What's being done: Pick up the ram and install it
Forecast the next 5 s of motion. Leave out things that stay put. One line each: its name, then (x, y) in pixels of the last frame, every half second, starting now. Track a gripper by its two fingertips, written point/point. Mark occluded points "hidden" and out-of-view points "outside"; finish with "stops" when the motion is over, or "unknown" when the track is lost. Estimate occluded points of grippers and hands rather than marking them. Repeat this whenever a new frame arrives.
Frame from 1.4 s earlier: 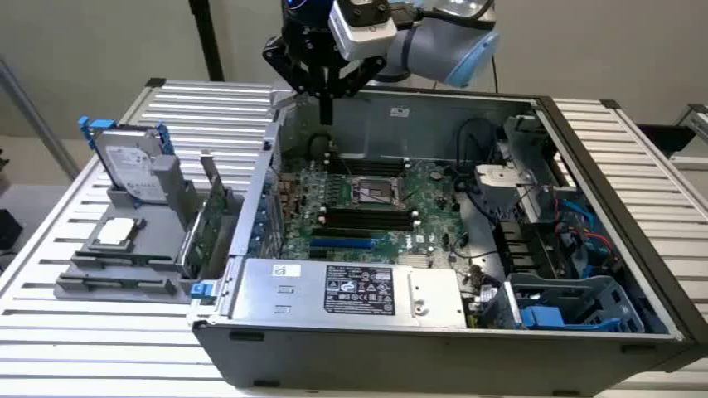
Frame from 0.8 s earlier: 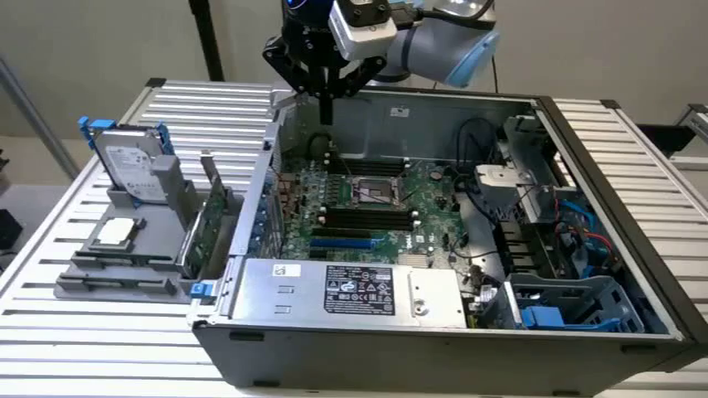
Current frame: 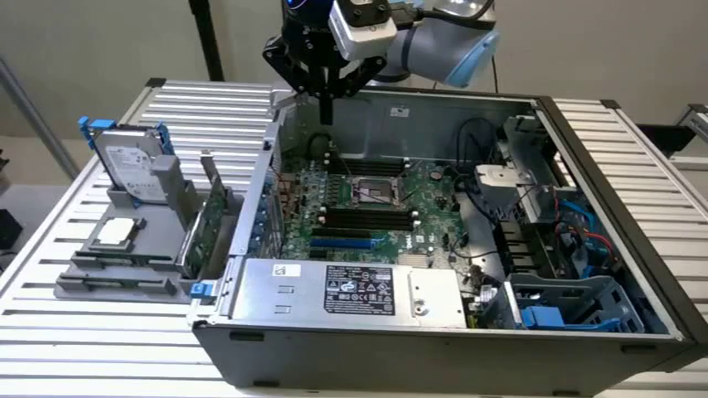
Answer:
gripper: (327, 120)/(327, 120) (320, 123)/(320, 123) (305, 126)/(305, 126) (286, 130)/(286, 130) (267, 134)/(267, 134) (247, 137)/(247, 137) (225, 140)/(225, 140) (204, 143)/(204, 143) (182, 146)/(182, 146) (161, 149)/(161, 149) (139, 153)/(139, 153)

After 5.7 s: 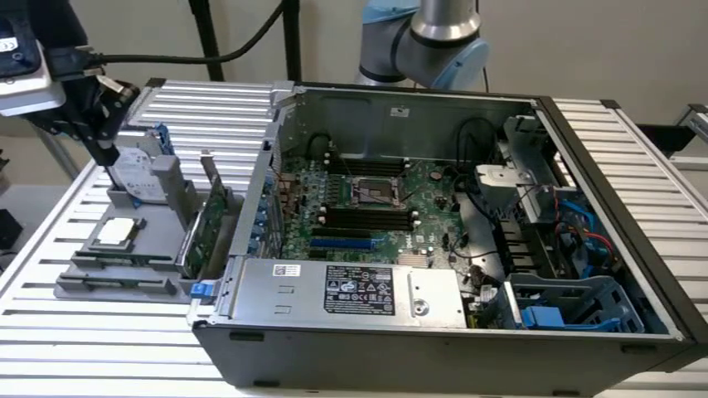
gripper: (113, 160)/(113, 160) (97, 165)/(97, 165) (83, 170)/(83, 170) (76, 174)/(76, 174) (73, 180)/(73, 180) stops

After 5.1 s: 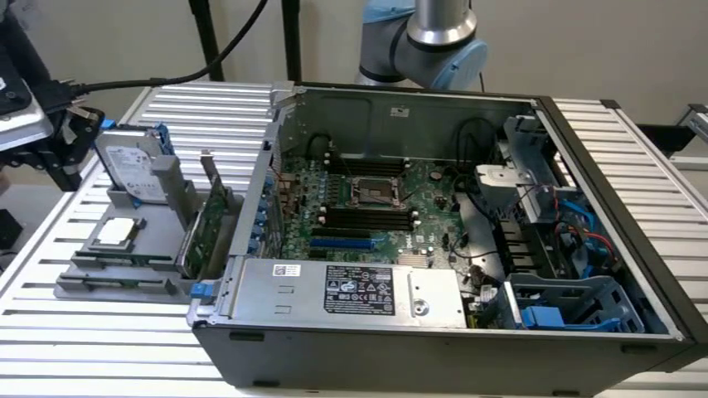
gripper: (73, 185)/(73, 185) (74, 187)/(74, 187) (74, 189)/(74, 189) (75, 191)/(75, 191) (75, 193)/(75, 193) (75, 195)/(75, 195) (76, 197)/(76, 197) (77, 200)/(77, 200) (78, 202)/(78, 202) stops

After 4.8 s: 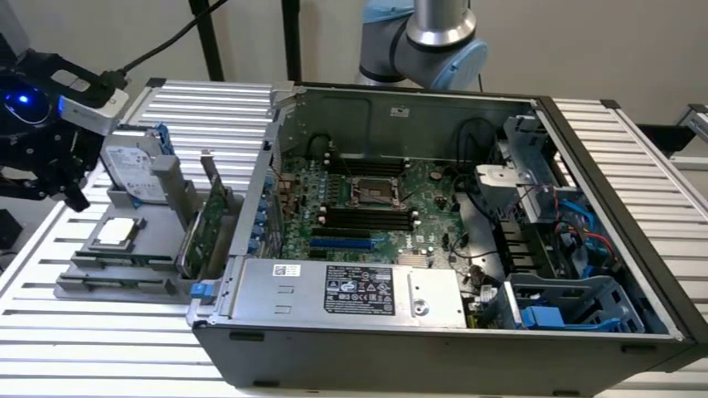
gripper: (79, 206)/(79, 206) (80, 208)/(80, 208) (81, 210)/(81, 210) (82, 213)/(82, 213) (84, 216)/(84, 216) (83, 221)/(83, 221) (81, 231)/(81, 231) (98, 206)/(53, 263) (101, 211)/(59, 268) (103, 216)/(64, 273) (106, 220)/(69, 277)

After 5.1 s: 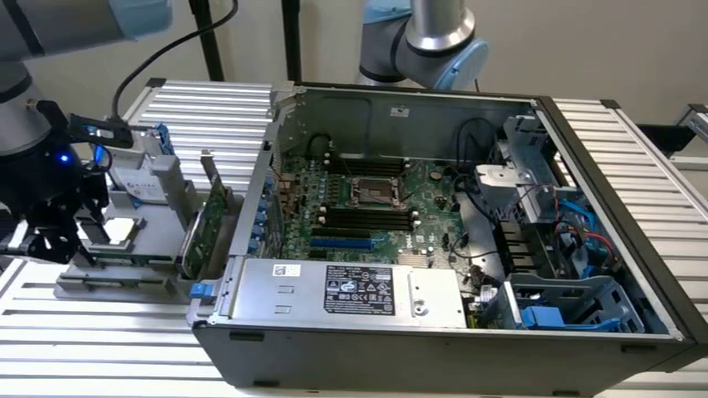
gripper: (106, 221)/(70, 278) (109, 226)/(74, 283) (112, 230)/(78, 287) (115, 235)/(81, 292) (117, 240)/(84, 297) (120, 245)/(88, 301) (122, 249)/(91, 306) (124, 252)/(93, 309) (125, 251)/(96, 309) stops

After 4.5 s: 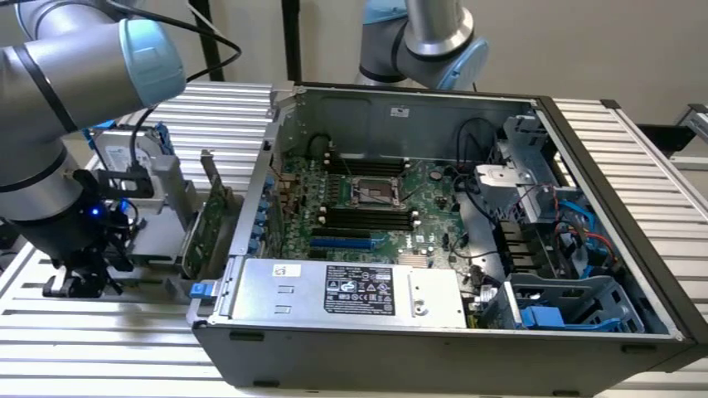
gripper: (127, 251)/(99, 308) (127, 251)/(101, 308) (118, 283)/(118, 283) stops

